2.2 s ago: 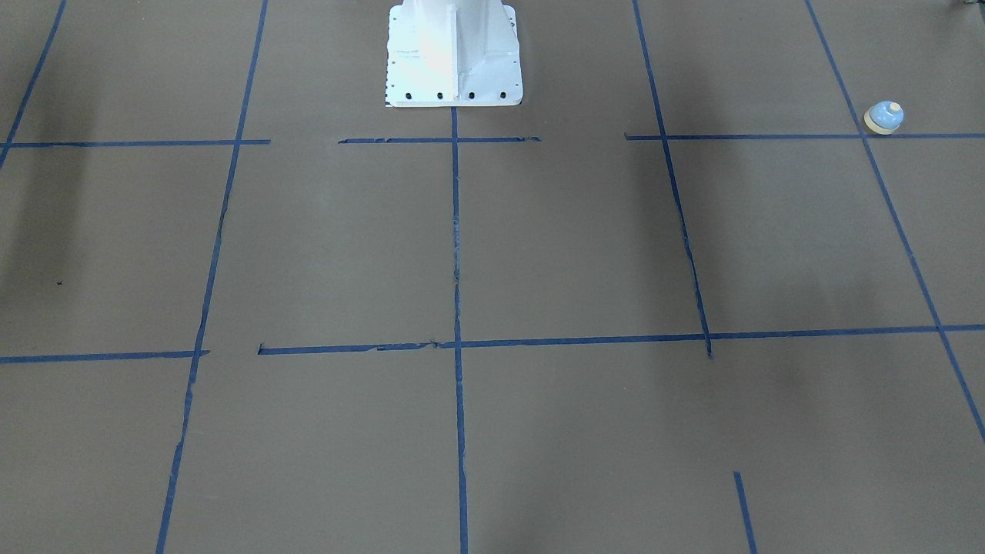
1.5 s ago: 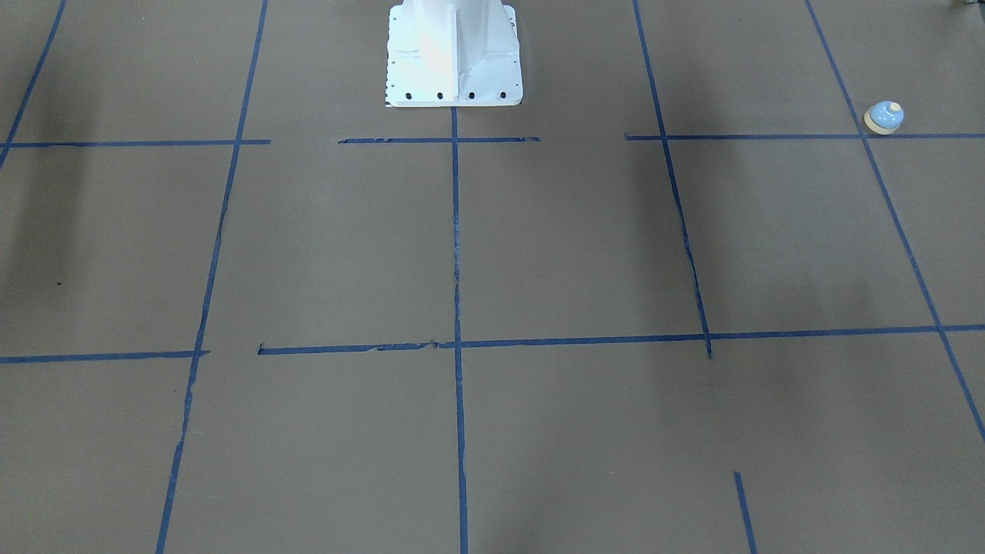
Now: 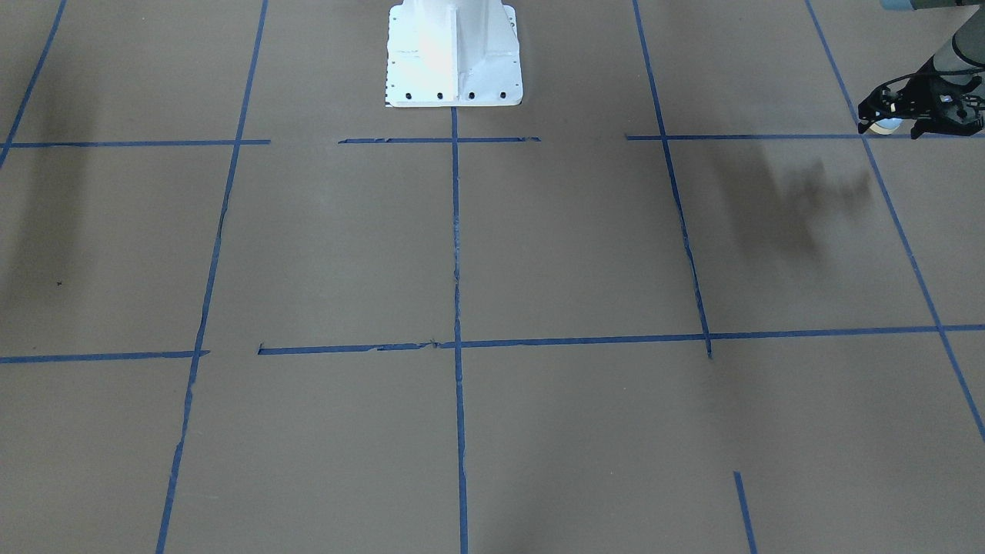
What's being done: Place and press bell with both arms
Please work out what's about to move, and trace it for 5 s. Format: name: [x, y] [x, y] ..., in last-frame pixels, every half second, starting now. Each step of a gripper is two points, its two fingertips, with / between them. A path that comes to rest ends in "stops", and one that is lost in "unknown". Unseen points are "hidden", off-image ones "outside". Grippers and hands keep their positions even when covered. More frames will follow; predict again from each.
small blue bell: [883, 117] [883, 117] [883, 117] [883, 117] [883, 117] [880, 122] [877, 128] [805, 160] [732, 192] [613, 222] [499, 255]
robot's left gripper: [909, 138]/[861, 133] [909, 123]/[862, 116] [912, 119]/[866, 111] [912, 122]/[866, 114] [908, 124]/[865, 116] [898, 124]/[867, 118] [888, 134]/[856, 126] [867, 159]/[832, 154] [781, 198]/[742, 197] [617, 210]/[578, 214] [507, 255]/[469, 263]

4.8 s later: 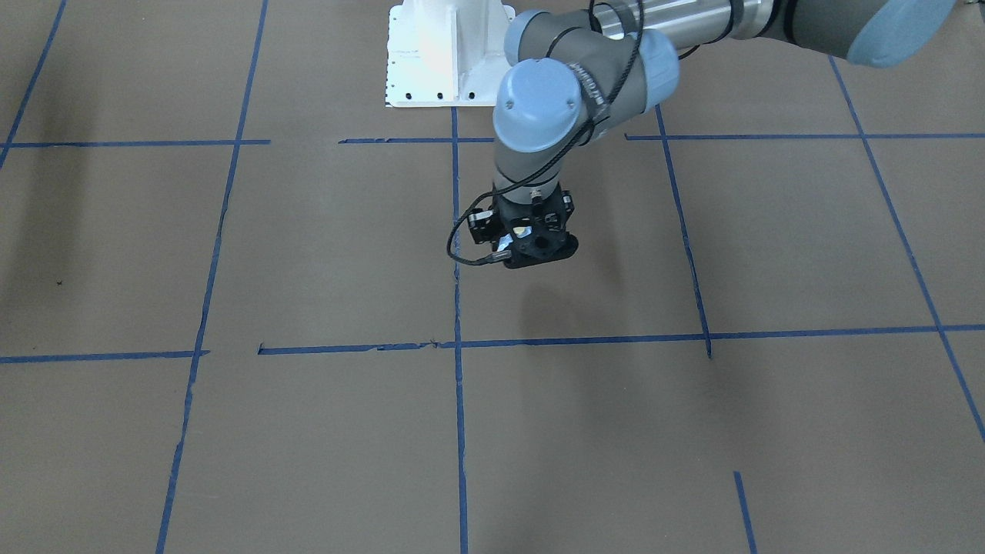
small blue bell: [519, 242] [460, 283] [456, 296] [454, 305] stops
robot's left gripper: [537, 237]/[498, 244] [486, 275]/[449, 283] [488, 276]/[442, 285] [502, 282]/[447, 291] [605, 289]/[547, 290] [769, 250]/[706, 242] [934, 219]/[867, 208] outside/[976, 184] outside outside/[979, 175] outside/[978, 173]
robot's right gripper: outside outside outside outside outside [5, 213]/outside [211, 226]/[145, 237] [372, 232]/[309, 236] [469, 287]/[422, 285] [459, 302]/[456, 302] [462, 302]/[462, 302]

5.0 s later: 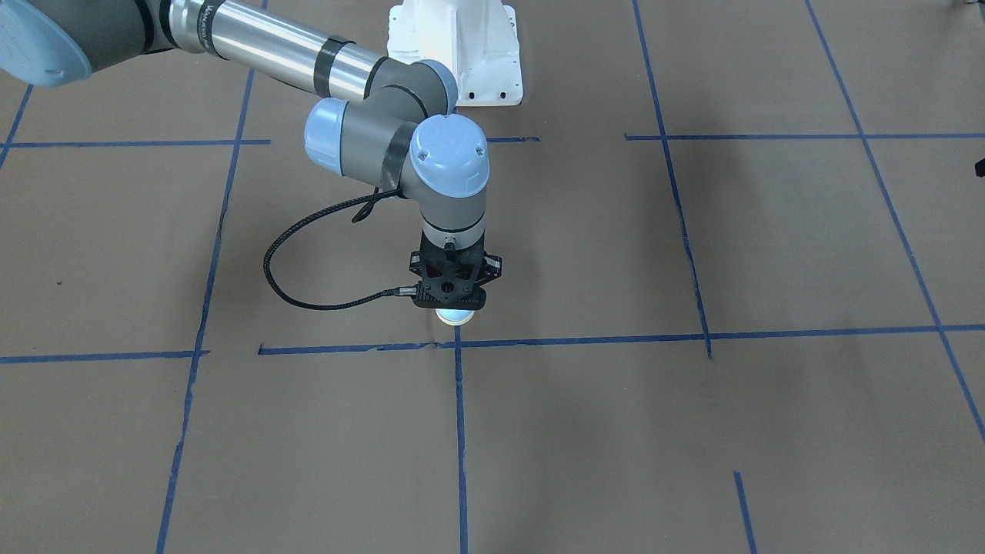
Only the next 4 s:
robot's left gripper: outside/[978, 173] outside/[978, 173] outside/[978, 174] outside/[976, 168] outside outside outside outside outside
robot's right gripper: [462, 302]/[462, 302] [458, 306]/[458, 306] [466, 301]/[466, 301] [453, 321]/[416, 318] [307, 360]/[234, 361] [88, 315]/[9, 328] outside outside outside

